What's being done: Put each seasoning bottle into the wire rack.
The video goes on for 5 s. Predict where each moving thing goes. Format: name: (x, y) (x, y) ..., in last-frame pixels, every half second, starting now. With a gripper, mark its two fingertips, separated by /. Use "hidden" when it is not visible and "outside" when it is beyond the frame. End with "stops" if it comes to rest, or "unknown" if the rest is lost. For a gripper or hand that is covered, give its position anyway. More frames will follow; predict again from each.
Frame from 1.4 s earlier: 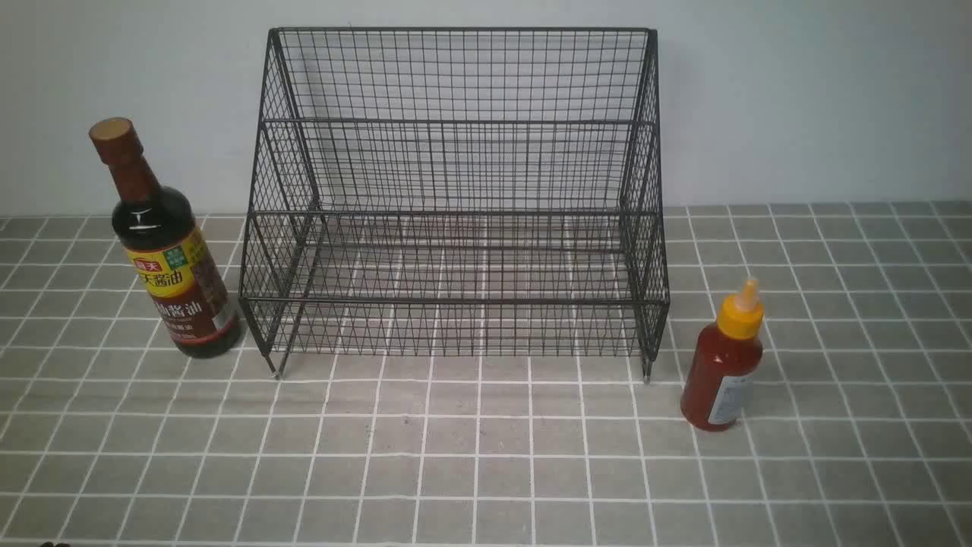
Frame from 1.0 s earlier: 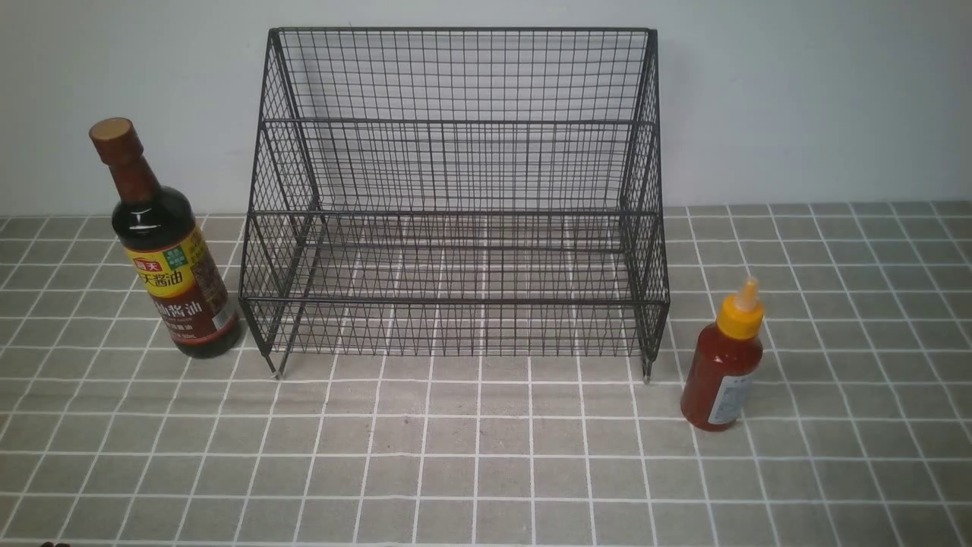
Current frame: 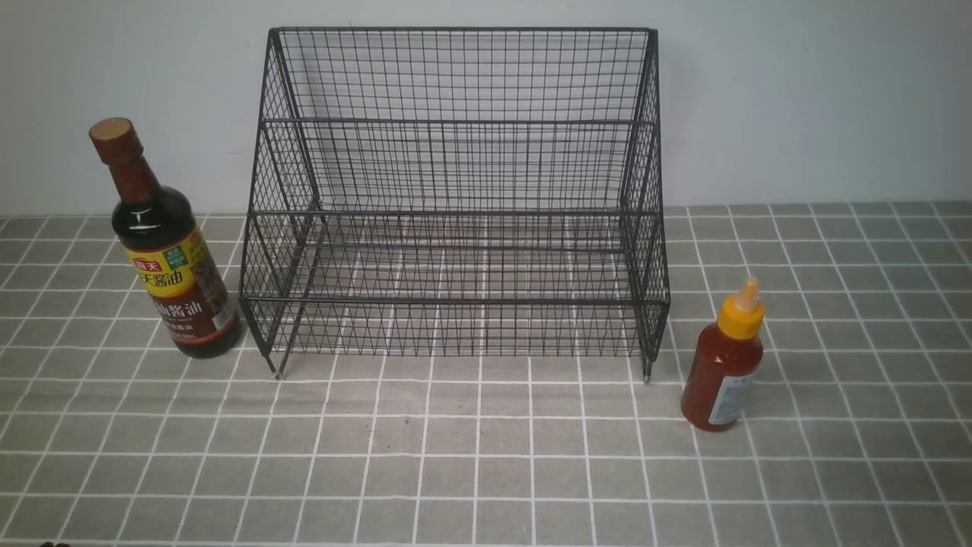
red sauce bottle with yellow cap: (723, 363) (723, 363) (723, 363) (723, 363) (724, 363) (728, 363) (731, 204) (636, 179) (605, 253) (599, 277) (598, 278)
robot's right gripper: outside outside outside (890, 327)/(923, 321) (746, 305)/(811, 288) (729, 307)/(762, 302) (748, 149)/(783, 140) (637, 77)/(666, 73) (593, 183)/(618, 170) (583, 234)/(612, 214) (709, 80)/(742, 65)

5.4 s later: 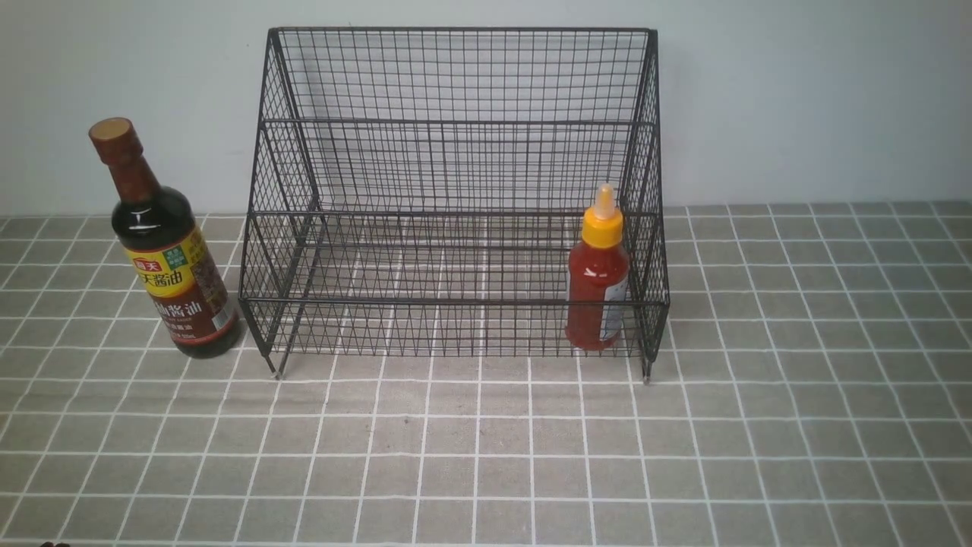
robot's left gripper: outside outside outside outside outside outside outside outside outside (3, 97)/(90, 77) (65, 133)/(100, 125)

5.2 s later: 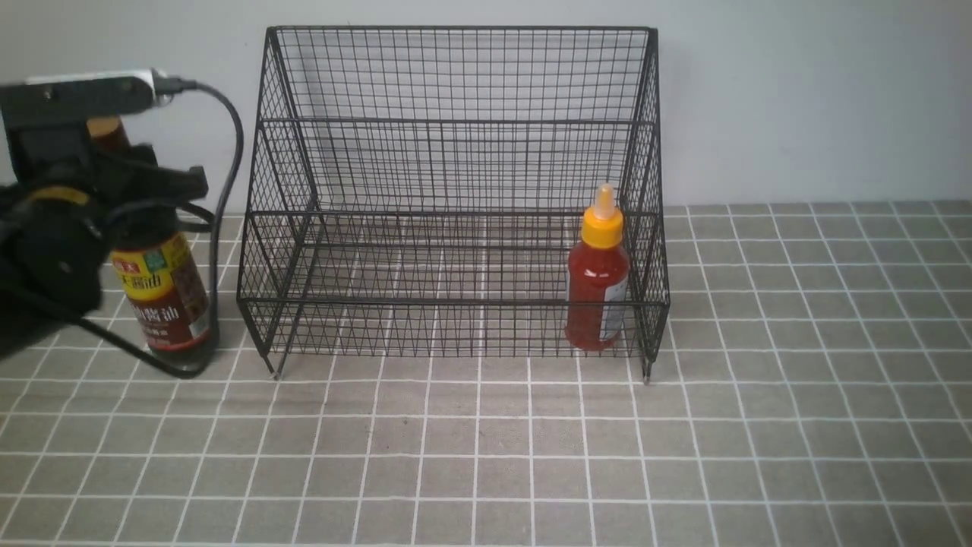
dark soy sauce bottle: (150, 252) (134, 21) (308, 70) (344, 150) (365, 192) stops
robot's left gripper: (68, 115)/(105, 109) outside outside outside (331, 22)/(377, 25) outside (167, 92)/(167, 92) outside outside outside outside

